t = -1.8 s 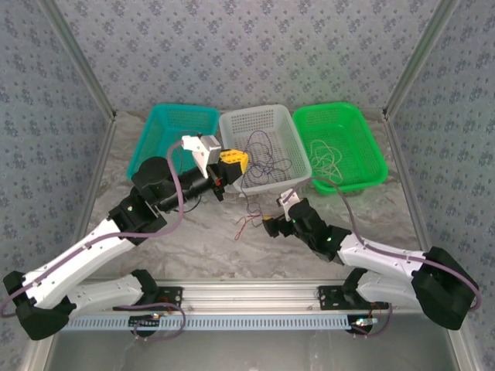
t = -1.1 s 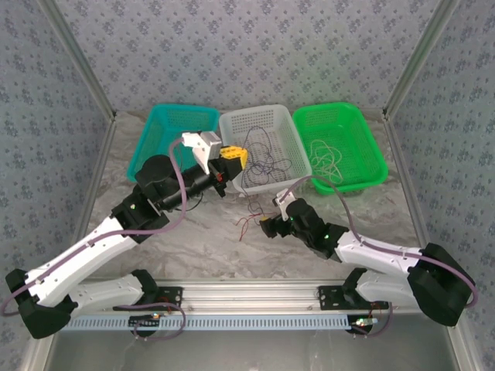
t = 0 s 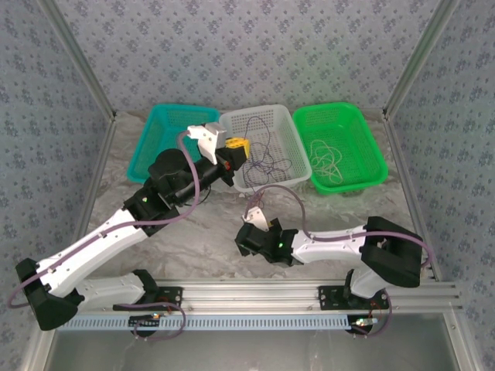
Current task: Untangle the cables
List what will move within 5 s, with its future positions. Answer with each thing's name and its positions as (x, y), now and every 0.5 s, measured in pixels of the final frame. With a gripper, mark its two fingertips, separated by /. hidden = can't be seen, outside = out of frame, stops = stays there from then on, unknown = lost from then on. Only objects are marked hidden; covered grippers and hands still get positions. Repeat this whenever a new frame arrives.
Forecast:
dark purple cable: (258, 158) (258, 158) (257, 157) (252, 146) (238, 101) (231, 69) (245, 67) (263, 95) (254, 133) (252, 147) (252, 147)
red cable: (254, 210) (255, 210) (257, 208) (259, 205) (255, 191) (248, 196) (243, 219) (249, 220) (258, 219) (263, 211) (265, 200)
robot's left gripper: (247, 142)/(247, 142) (247, 142)/(247, 142) (247, 142)/(247, 142) (241, 133)/(241, 133) (215, 67)/(215, 67) outside (238, 10)/(238, 10) (260, 63)/(260, 63) (245, 101)/(258, 100) (242, 128)/(265, 134) (251, 162)/(267, 173)
robot's right gripper: (243, 237)/(268, 225) (251, 237)/(274, 227) (257, 229)/(279, 222) (267, 225)/(268, 225) (268, 225)/(269, 225) (268, 225)/(269, 225) (268, 225)/(269, 225) (275, 230)/(276, 230) (285, 227)/(286, 227) (289, 216)/(289, 216) (287, 206)/(288, 206)

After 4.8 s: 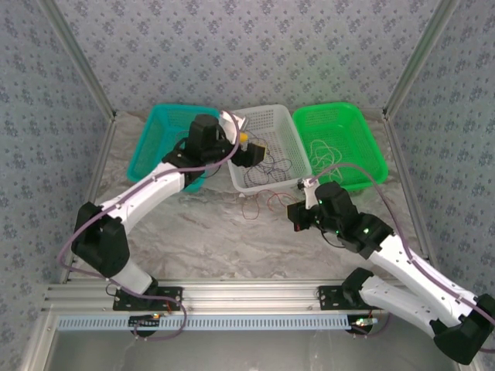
red cable: (266, 202) (264, 196) (265, 192) (267, 191) (268, 189) (271, 185) (267, 186) (262, 183) (257, 178) (251, 174) (224, 148)
robot's left gripper: (248, 138)/(266, 149) (243, 171)/(259, 183) (235, 181)/(251, 192) (231, 182)/(247, 192) (232, 182)/(248, 190) (239, 190)/(253, 197) (242, 191)/(256, 198) (244, 187)/(252, 191) (232, 181)/(232, 181) (200, 169)/(200, 169) (172, 176)/(172, 176)
robot's right gripper: (287, 208)/(288, 208) (289, 198)/(290, 197) (287, 197)/(288, 197) (287, 196)/(288, 196) (288, 194)/(288, 194) (287, 188)/(288, 188) (280, 191)/(281, 190) (284, 197)/(284, 197) (291, 195)/(291, 194) (290, 178)/(290, 178) (251, 137)/(251, 136)

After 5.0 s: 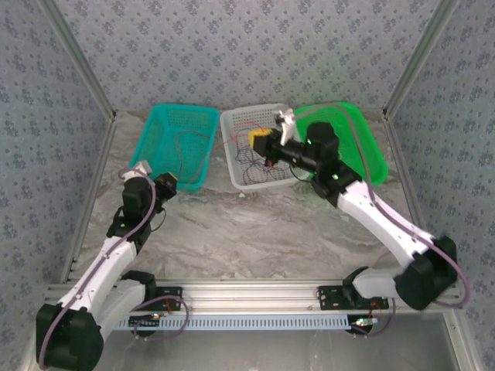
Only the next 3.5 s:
red cable: (224, 148) (180, 134) (179, 138) (185, 144) (186, 145) (187, 144) (188, 142) (188, 140)
green plastic basket: (340, 147) (340, 147) (340, 147) (340, 147) (340, 147) (340, 145) (342, 140) (344, 134)
robot's left gripper: (172, 176)/(172, 176) (156, 173)/(156, 173) (146, 179)/(159, 166) (139, 179)/(155, 164) (125, 185)/(150, 170) (127, 198)/(154, 189) (140, 188)/(167, 186) (146, 180)/(173, 180)
robot's right gripper: (250, 136)/(250, 135) (200, 112)/(201, 112) (198, 131)/(200, 131) (191, 122)/(202, 127) (222, 149)/(243, 140) (326, 178)/(354, 177) (328, 170)/(355, 170) (329, 166)/(356, 167)

